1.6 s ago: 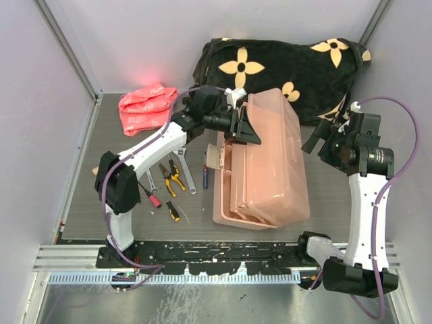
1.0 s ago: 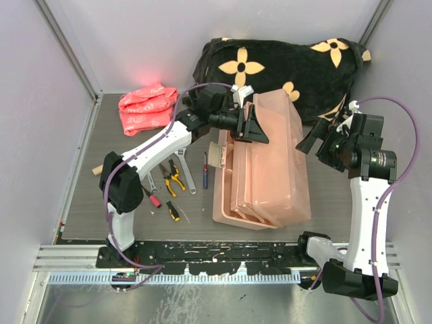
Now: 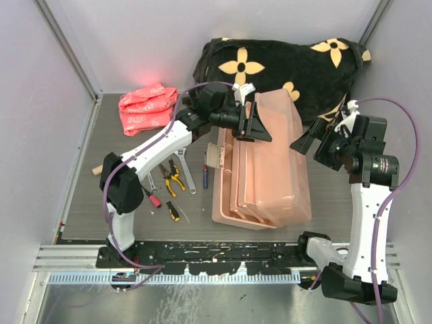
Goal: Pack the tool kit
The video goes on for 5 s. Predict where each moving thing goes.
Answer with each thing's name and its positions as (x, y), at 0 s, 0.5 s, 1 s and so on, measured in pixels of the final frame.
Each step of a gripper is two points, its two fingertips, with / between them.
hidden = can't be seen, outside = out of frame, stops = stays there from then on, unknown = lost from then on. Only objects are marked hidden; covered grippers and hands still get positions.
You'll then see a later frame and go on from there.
pink plastic toolbox: (261, 162) (258, 161) (256, 159) (254, 158) (259, 159) (273, 167) (279, 169) (279, 169) (279, 169) (279, 169) (276, 169)
robot's left gripper: (263, 141)/(272, 139) (265, 139)/(274, 136) (268, 137)/(276, 135) (273, 140)/(282, 139) (276, 142)/(285, 142) (276, 144)/(285, 145) (255, 149)/(267, 149) (195, 133)/(213, 131) (202, 142)/(220, 141) (215, 146)/(220, 146) (213, 146)/(214, 146)
robot's right gripper: (293, 145)/(314, 156) (295, 143)/(317, 154) (303, 132)/(326, 144) (302, 134)/(326, 146) (306, 140)/(330, 153) (306, 136)/(331, 148) (302, 144)/(327, 156) (299, 152)/(323, 163) (299, 155)/(323, 166) (300, 158)/(325, 170) (301, 158)/(325, 170)

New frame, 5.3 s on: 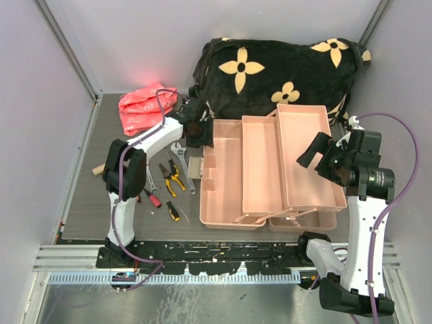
large silver adjustable wrench: (184, 167) (184, 167) (184, 167) (184, 167) (184, 167) (184, 167) (181, 168) (179, 166) (178, 164) (179, 160) (181, 146)
robot's left gripper: (200, 146)/(212, 146) (178, 126)/(193, 121) (173, 154)/(186, 145) (177, 163)/(188, 156) (178, 168)/(189, 163) (177, 168)/(188, 164) (175, 164)/(185, 161) (177, 161)/(179, 161) (176, 156)/(179, 156) (177, 153)/(180, 153) (179, 138)/(181, 137)
robot's right gripper: (300, 159)/(323, 172) (300, 160)/(324, 172) (302, 156)/(326, 168) (302, 159)/(326, 172) (301, 163)/(326, 175) (300, 168)/(324, 180) stops

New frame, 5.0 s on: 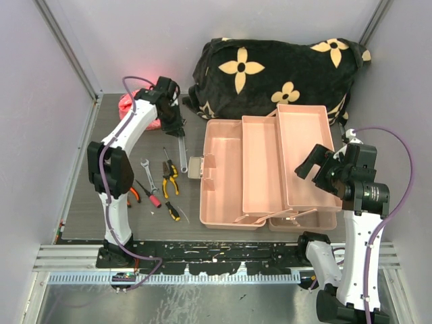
large silver adjustable wrench: (182, 144) (208, 154) (226, 167) (233, 176) stops
robot's left gripper: (179, 135)/(182, 134) (203, 133)/(206, 133) (227, 159)/(230, 158) (234, 168)/(236, 168) (232, 167)/(242, 165) (219, 134)/(228, 130) (150, 146)/(160, 140) (142, 165)/(154, 161) (139, 175)/(149, 171) (141, 175)/(151, 171) (148, 173)/(149, 173)

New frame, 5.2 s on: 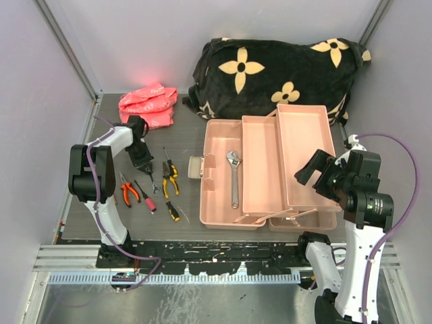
small silver open-end wrench: (151, 178) (166, 149) (213, 140) (224, 168) (228, 185) (223, 187) stops
robot's left gripper: (149, 172)/(150, 172) (154, 135)/(155, 135) (218, 134)/(219, 134) (224, 163)/(226, 163) (229, 175)/(231, 174) (229, 175)/(233, 174) (192, 113)/(201, 109) (185, 166)/(195, 160) (192, 166)/(201, 159) (199, 163)/(206, 156) (197, 164)/(205, 160)

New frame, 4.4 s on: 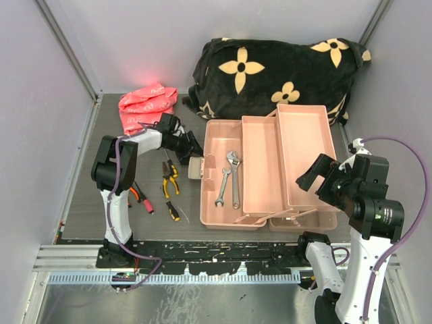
blue and red screwdriver: hidden hidden hidden hidden (190, 161) (182, 146) (188, 120) (212, 98) (235, 108) (237, 112) (242, 115)
robot's left gripper: (198, 163)/(206, 156) (197, 164)/(205, 160) (199, 166)/(207, 162) (199, 166)/(204, 166) (199, 165)/(200, 165) (181, 139)/(182, 139) (183, 118)/(184, 118) (205, 78)/(205, 78) (236, 93)/(236, 93) (238, 99)/(238, 98) (239, 101)/(239, 101)
robot's right gripper: (299, 179)/(323, 193) (299, 177)/(323, 190) (297, 181)/(322, 194) (296, 183)/(321, 196) (295, 185)/(319, 198) (294, 184)/(318, 197) (295, 180)/(318, 193) (294, 144)/(315, 152) (277, 103)/(296, 108) (225, 114)/(245, 112) (232, 117)/(235, 116)

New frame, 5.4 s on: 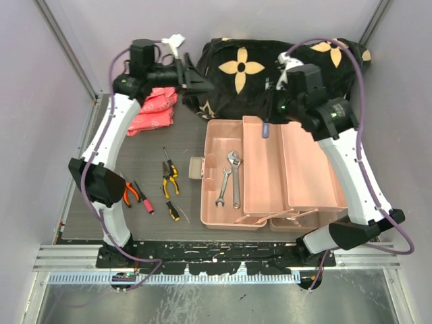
blue and red screwdriver: (266, 113) (304, 134) (295, 138) (293, 137) stops
yellow and black screwdriver: (170, 163) (170, 163) (170, 163) (170, 163) (170, 163) (172, 155) (178, 132) (186, 100) (223, 98) (227, 95) (235, 97)
robot's left gripper: (209, 90)/(214, 86) (157, 133)/(167, 131) (149, 145)/(160, 143) (154, 161)/(164, 158) (159, 160)/(171, 155) (169, 166)/(180, 161) (176, 165)/(177, 164) (188, 105)/(190, 105) (226, 106)/(227, 105) (231, 105)/(232, 104) (220, 99)/(225, 96)
robot's right gripper: (261, 113)/(267, 113) (301, 138)/(308, 138) (292, 143)/(298, 143) (289, 141)/(295, 141) (286, 138)/(301, 138) (295, 132)/(313, 134) (298, 137)/(317, 140) (272, 117)/(288, 120) (222, 111)/(237, 111) (218, 114)/(229, 114) (232, 113)/(239, 114)

